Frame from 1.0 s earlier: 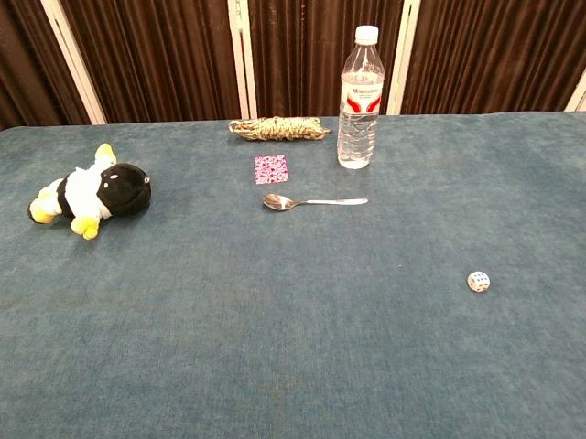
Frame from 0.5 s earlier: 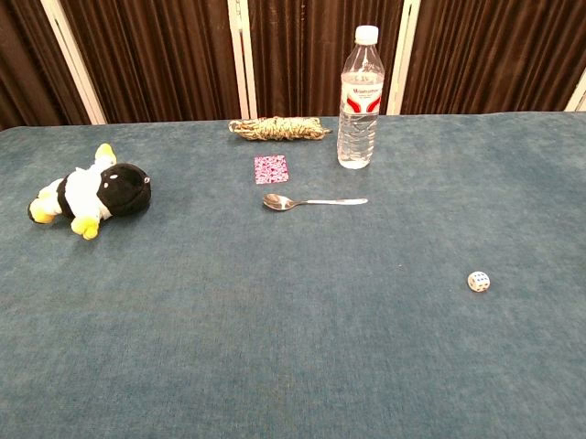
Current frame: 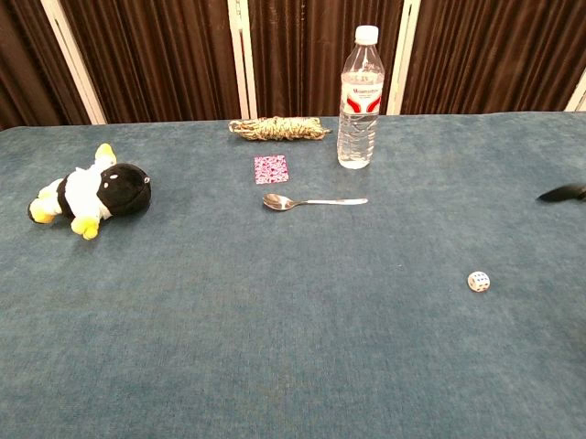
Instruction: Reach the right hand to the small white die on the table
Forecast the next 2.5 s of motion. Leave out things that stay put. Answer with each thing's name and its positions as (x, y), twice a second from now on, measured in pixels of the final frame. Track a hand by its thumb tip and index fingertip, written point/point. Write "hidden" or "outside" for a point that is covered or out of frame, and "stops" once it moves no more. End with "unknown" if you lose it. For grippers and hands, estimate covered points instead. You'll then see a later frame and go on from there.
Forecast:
small white die: (478, 282) (478, 282) (478, 282) (478, 282) (480, 285) (484, 294)
robot hand: (584, 238)/(538, 198) (546, 291)/(477, 257) (538, 305)/(472, 272) (544, 305)/(478, 272) (550, 320)/(481, 283) (555, 338)/(482, 303)

